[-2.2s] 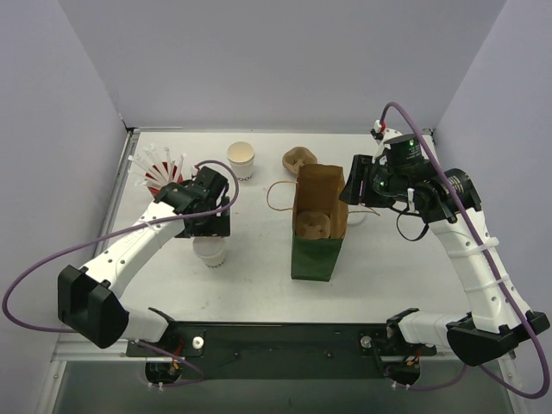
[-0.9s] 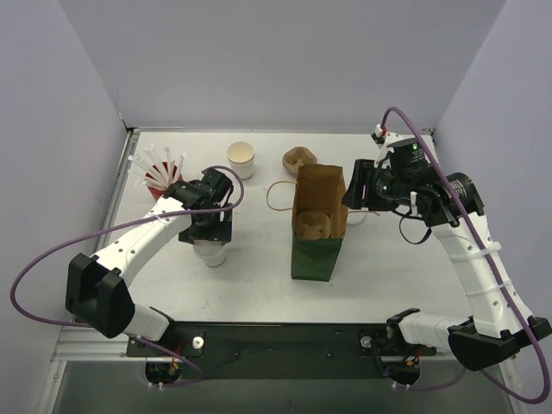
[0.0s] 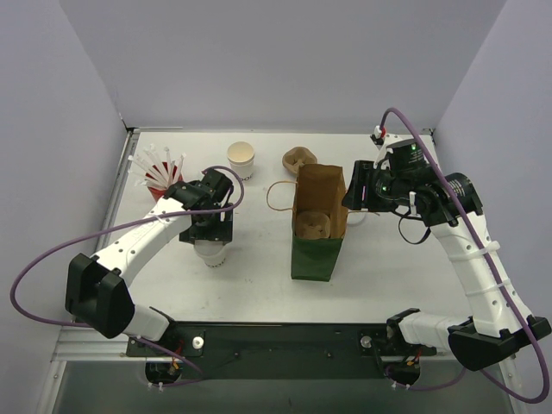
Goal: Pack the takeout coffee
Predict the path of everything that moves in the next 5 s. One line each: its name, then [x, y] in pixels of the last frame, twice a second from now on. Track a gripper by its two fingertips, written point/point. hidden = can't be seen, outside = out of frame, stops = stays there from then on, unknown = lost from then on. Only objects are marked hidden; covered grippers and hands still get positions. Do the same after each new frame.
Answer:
white lidded coffee cup: [211, 251] [211, 251] [211, 251] [211, 250] [215, 212] [242, 189] [284, 184] [301, 191] [297, 202] [288, 211] [280, 211]
green paper bag: [317, 223] [317, 223] [317, 223] [317, 223] [317, 223] [317, 223] [317, 223] [316, 224] [308, 225] [300, 226] [297, 225]
robot's left gripper: [194, 242]/[223, 242] [195, 242]/[224, 242] [195, 243]/[223, 242] [194, 242]/[221, 242] [193, 216]/[223, 215] [221, 162]/[254, 162] [262, 171]/[293, 175] [280, 184]/[312, 191] [278, 193]/[308, 201] [272, 202]/[301, 211] [267, 197]/[297, 204]
robot's right gripper: [345, 202]/[362, 202] [345, 203]/[362, 203] [345, 203]/[362, 203] [344, 204]/[362, 204] [344, 204]/[362, 204] [351, 197]/[369, 198] [346, 199]/[361, 201] [345, 208]/[350, 209] [333, 211]/[336, 211] [317, 208]/[320, 208] [309, 202]/[312, 202]

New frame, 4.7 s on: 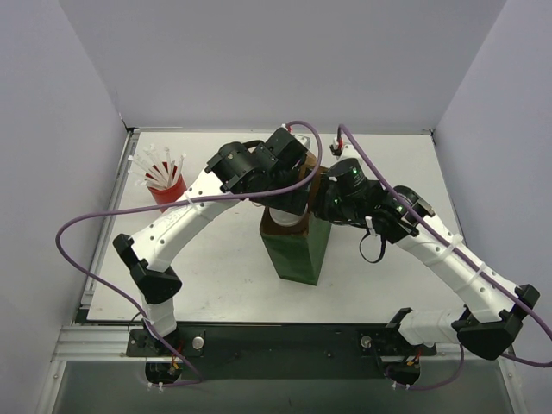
white lidded coffee cup: [286, 212] [275, 210] [279, 219] [289, 222] [291, 223] [291, 223] [292, 223] [294, 224] [295, 228] [291, 237] [286, 243]
robot's left gripper: [273, 202]/[301, 211] [259, 201]/[289, 207] [265, 212]/[292, 220] [274, 214]/[301, 223] [276, 213]/[303, 223] [277, 214]/[305, 224] [278, 213]/[305, 224] [282, 212]/[309, 222] [284, 218]/[311, 229] [276, 233]/[302, 245] [274, 237]/[299, 249]
robot's right gripper: [311, 205]/[313, 206] [309, 200]/[312, 200] [308, 199]/[311, 200] [332, 186]/[346, 190] [326, 198]/[339, 201] [330, 203]/[343, 206] [330, 199]/[333, 199] [324, 206]/[326, 206] [327, 208]/[329, 208] stops

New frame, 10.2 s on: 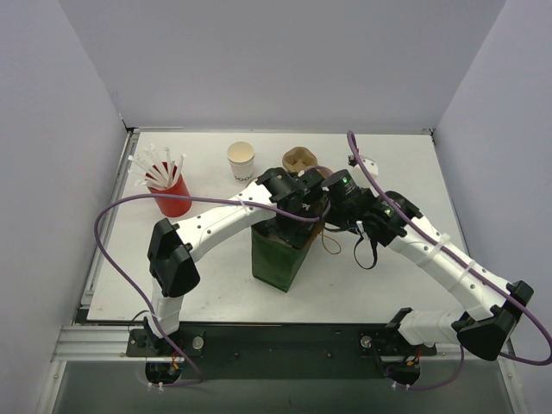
white lidded coffee cup: [279, 244] hidden hidden hidden hidden hidden hidden hidden [283, 236] [287, 222] [295, 200]
green paper bag: [287, 230] [287, 230] [286, 230] [285, 229] [285, 229] [286, 228] [286, 227] [287, 227] [289, 227] [291, 226] [297, 225]
robot's left gripper: [268, 236]/[292, 249] [265, 238]/[290, 252] [265, 238]/[289, 252] [264, 238]/[288, 252] [265, 236]/[287, 252] [261, 239]/[284, 255] [261, 239]/[283, 255] [261, 239]/[283, 255] [266, 233]/[289, 249] [272, 214]/[298, 228] [275, 193]/[304, 206]
robot's right gripper: [324, 211]/[327, 212] [325, 210]/[328, 211] [325, 211]/[327, 212] [325, 212]/[327, 213] [326, 209]/[342, 212] [321, 194]/[337, 193] [315, 189]/[323, 189] [321, 192]/[324, 192] [324, 194]/[327, 194] [327, 195]/[330, 196] [334, 195]/[337, 195]

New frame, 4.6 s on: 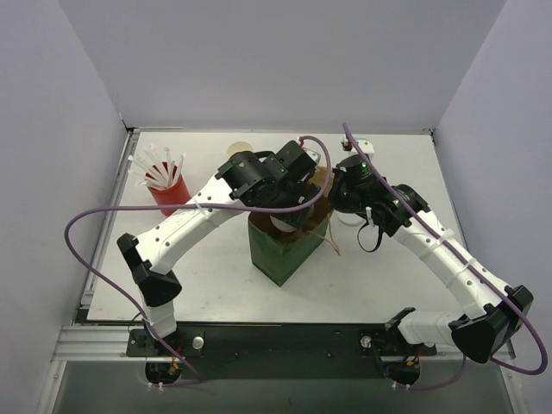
white lidded coffee cup: [288, 216] [298, 194] [276, 185] [240, 196] [244, 243] [248, 253] [250, 256] [252, 254] stops
green paper bag: [292, 226] [299, 224] [317, 222] [337, 219] [336, 222] [336, 224] stops
brown pulp cup carrier: [297, 239] [305, 236] [323, 234] [342, 232] [342, 235] [341, 237] stops
robot's left gripper: [271, 208]/[298, 222] [276, 188]/[305, 200] [251, 177]/[283, 185] [211, 207]/[242, 213] [229, 239]/[254, 251] [234, 246]/[257, 260] [235, 249]/[258, 263] [240, 243]/[263, 257] [240, 242]/[264, 257] [241, 240]/[266, 255] [240, 239]/[267, 252]
robot's right gripper: [330, 195]/[332, 196] [337, 195]/[339, 195] [355, 193]/[358, 193] [379, 193]/[382, 194] [375, 195]/[378, 195] [375, 196]/[378, 196] stops

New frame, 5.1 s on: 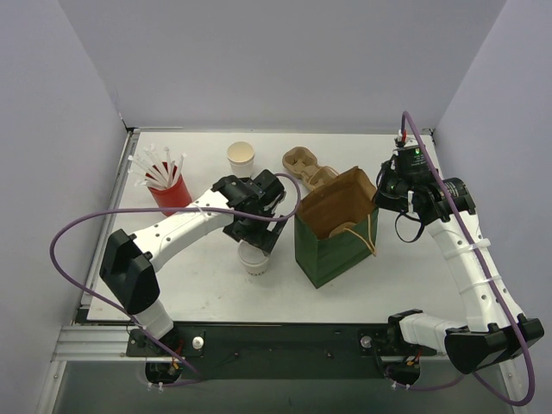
white lidded coffee cup: [254, 257] [254, 257] [254, 258] [254, 259] [254, 259] [254, 259] [255, 251] [256, 228] [268, 190] [292, 201] [311, 212]
green paper bag: [336, 227] [335, 227] [335, 228] [334, 229] [334, 229] [334, 229] [335, 229] [336, 230] [334, 230] [323, 225] [312, 230]
brown pulp cup carrier: [340, 241] [340, 241] [339, 241] [338, 241] [338, 241] [338, 241] [338, 242] [339, 242] [337, 242] [327, 235] [314, 239]
robot's left gripper: [240, 240]/[266, 253] [241, 241]/[268, 254] [242, 241]/[269, 254] [239, 239]/[266, 252] [241, 242]/[268, 255] [240, 246]/[266, 260] [241, 247]/[265, 260] [241, 228]/[266, 241] [247, 177]/[278, 187] [263, 191]/[292, 205] [301, 198]/[328, 212]
robot's right gripper: [374, 199]/[377, 200] [374, 199]/[377, 200] [374, 199]/[377, 200] [372, 200]/[375, 200] [372, 200]/[375, 200] [372, 200]/[375, 201] [372, 201]/[375, 201] [371, 203]/[373, 203] [368, 203]/[371, 204] [353, 196]/[355, 196] [342, 196]/[345, 196]

